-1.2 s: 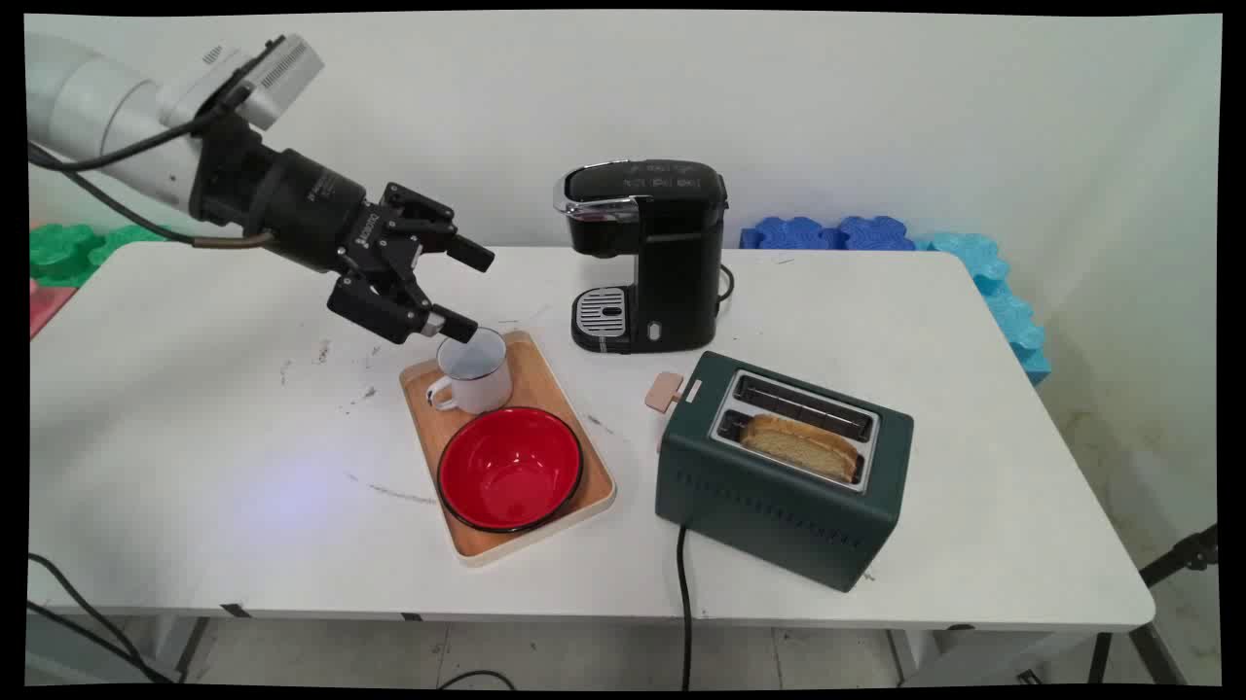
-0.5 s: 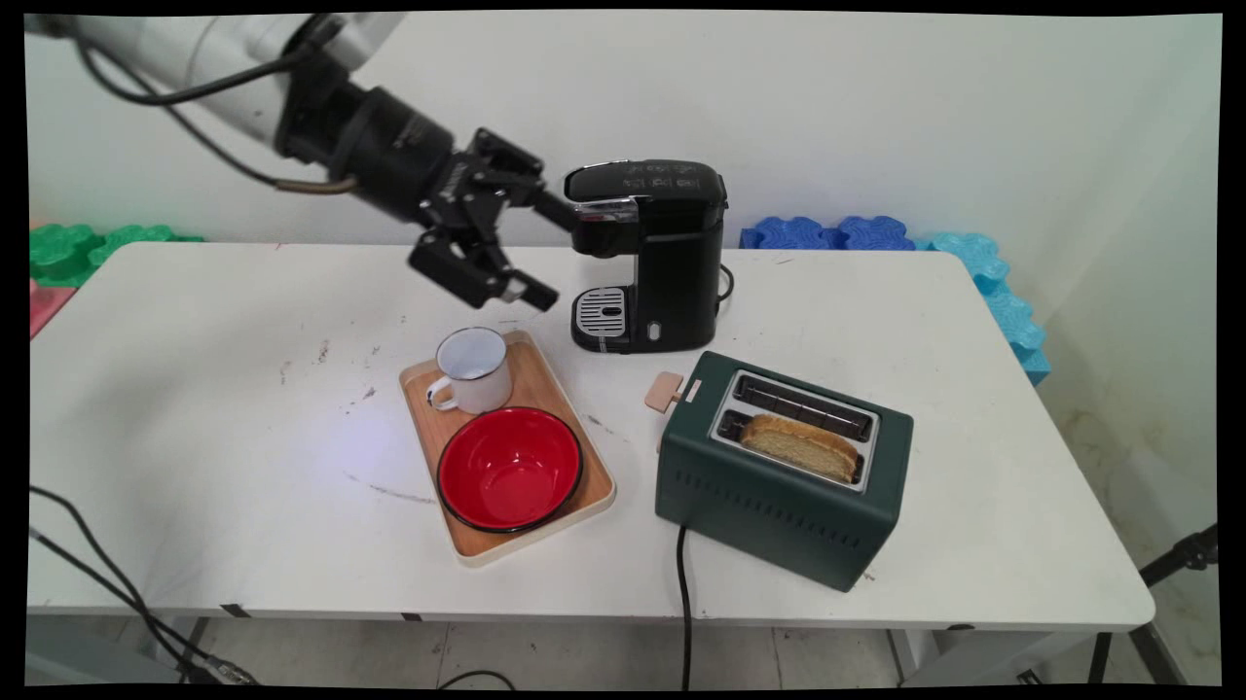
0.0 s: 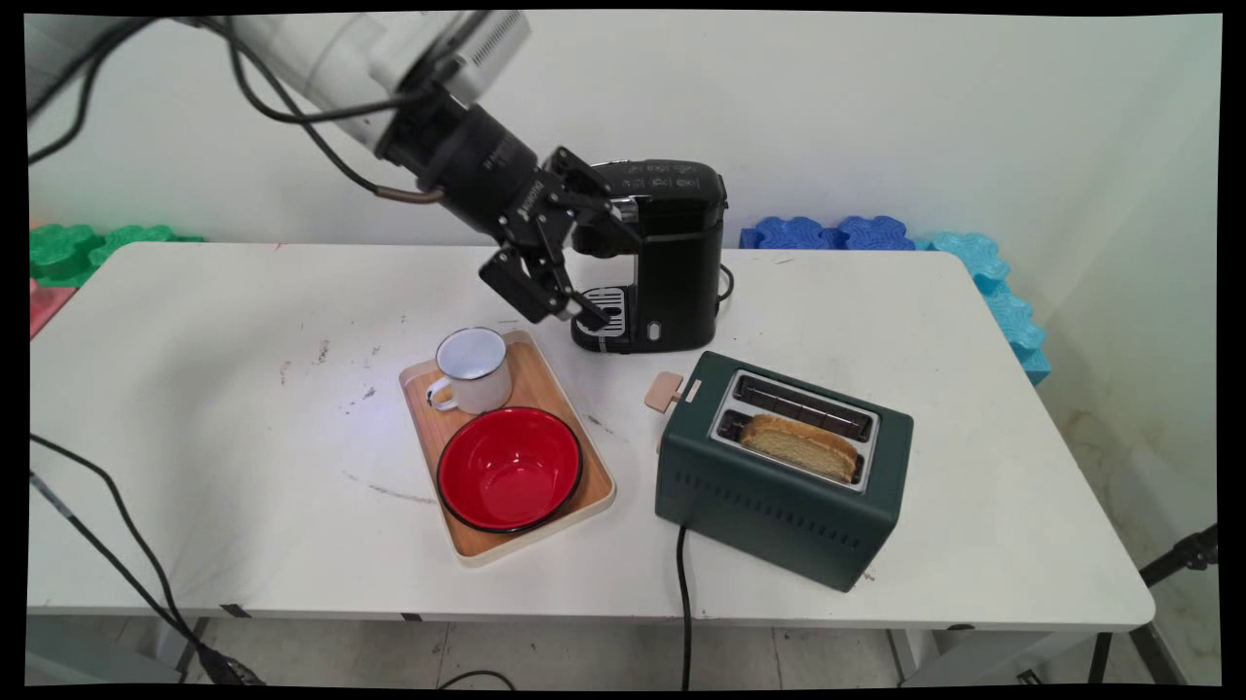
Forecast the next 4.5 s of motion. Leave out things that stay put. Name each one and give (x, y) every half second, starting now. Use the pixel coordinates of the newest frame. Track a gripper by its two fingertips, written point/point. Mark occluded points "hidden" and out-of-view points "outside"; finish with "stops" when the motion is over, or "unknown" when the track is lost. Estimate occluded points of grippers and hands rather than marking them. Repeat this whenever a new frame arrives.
pink toaster lever: (664, 391) (664, 391) (664, 391) (664, 391) (664, 392) (664, 393) (663, 397) (662, 405) (662, 412) (661, 417)
black robot gripper: (637, 247)/(605, 323) (650, 306)/(637, 336) (647, 347)/(642, 355) (652, 370)/(646, 376) (662, 380)/(655, 386) (669, 385)/(661, 392) (674, 391)/(666, 398) (673, 397)/(665, 403) (672, 402)/(664, 410) (670, 407)/(662, 415)

